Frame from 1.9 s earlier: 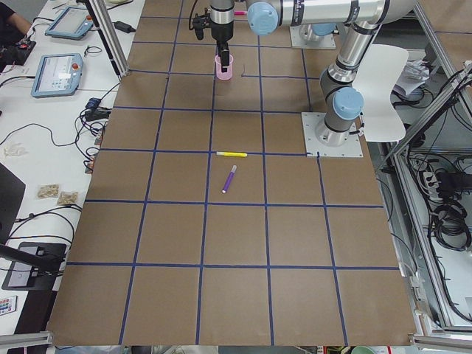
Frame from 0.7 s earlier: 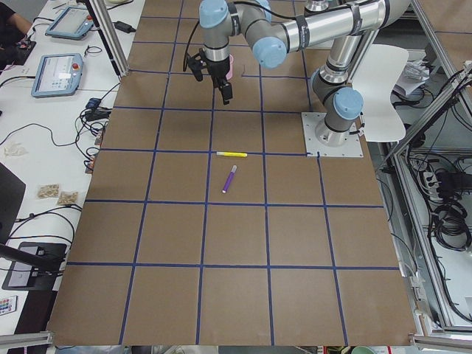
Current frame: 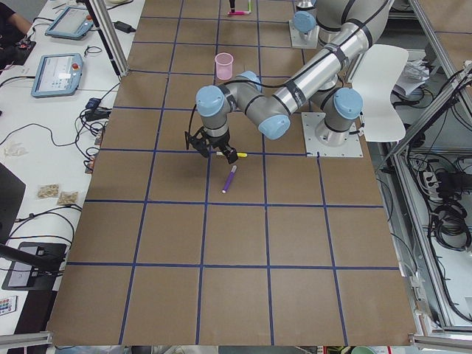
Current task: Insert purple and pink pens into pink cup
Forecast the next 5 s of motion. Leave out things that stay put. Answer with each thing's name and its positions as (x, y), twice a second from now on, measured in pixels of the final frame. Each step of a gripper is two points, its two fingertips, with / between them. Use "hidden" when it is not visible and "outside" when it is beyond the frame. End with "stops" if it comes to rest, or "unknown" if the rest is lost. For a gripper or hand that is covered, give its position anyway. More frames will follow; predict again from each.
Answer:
pink pen: (238, 13) (238, 13) (238, 13) (236, 12) (228, 9) (217, 17) (209, 28) (214, 35) (216, 41) (217, 47) (219, 54)
left gripper: (231, 164)/(236, 159) (232, 182)/(237, 177) (230, 190)/(235, 185) (228, 195)/(233, 190) (228, 193)/(231, 190) (226, 191)/(229, 188) stops
right gripper: (233, 13)/(233, 10) (234, 17)/(234, 12) (233, 16)/(233, 13) (231, 14)/(231, 11) (222, 10)/(222, 8) (211, 16)/(211, 14) (203, 25)/(204, 23) (210, 31)/(211, 29) (211, 36)/(211, 33) (212, 41)/(212, 38) (212, 46)/(212, 42)

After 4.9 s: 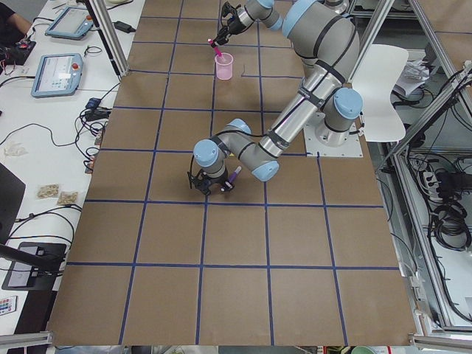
purple pen: (232, 178) (231, 178) (210, 150) (188, 119) (183, 86) (192, 68) (206, 56) (215, 56) (221, 60) (223, 63) (223, 64)
pink pen: (218, 51) (222, 63) hidden hidden (223, 64) stops
left gripper: (226, 190)/(229, 187) (223, 188)/(225, 186) (202, 157)/(203, 154) (179, 123)/(180, 120) (175, 88)/(176, 85) (185, 68)/(186, 66) (198, 56)/(200, 54) (207, 56)/(209, 53) (213, 58)/(215, 56) (217, 59)/(216, 55) (219, 57)/(213, 50)
right gripper: (212, 45)/(212, 42) (212, 48)/(212, 42) (207, 30)/(207, 25) (202, 9)/(202, 6) outside outside outside outside outside outside outside

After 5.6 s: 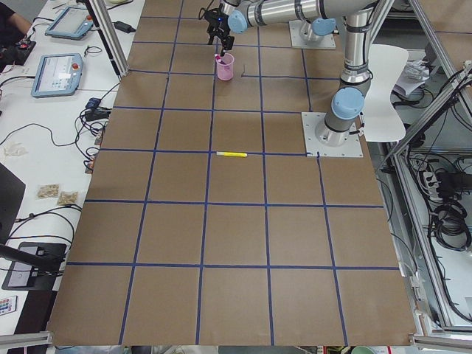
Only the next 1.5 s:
left gripper: (222, 55)/(209, 44) (208, 62)/(208, 56) (216, 67)/(216, 62) (223, 71)/(223, 66)

